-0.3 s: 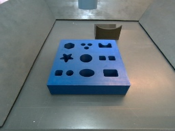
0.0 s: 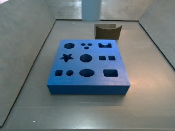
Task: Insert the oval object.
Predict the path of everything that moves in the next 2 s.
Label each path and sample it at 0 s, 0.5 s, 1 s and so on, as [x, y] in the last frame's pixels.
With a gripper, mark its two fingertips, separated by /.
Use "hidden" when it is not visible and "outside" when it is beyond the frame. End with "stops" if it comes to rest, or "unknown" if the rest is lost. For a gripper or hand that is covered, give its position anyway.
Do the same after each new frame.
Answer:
gray-blue oval peg: hidden [97, 33] [94, 46] [91, 58] [89, 66]
robot gripper: outside [86, 31]/[109, 33] [84, 44]/[105, 46] [81, 57]/[100, 59] [80, 64]/[98, 66]

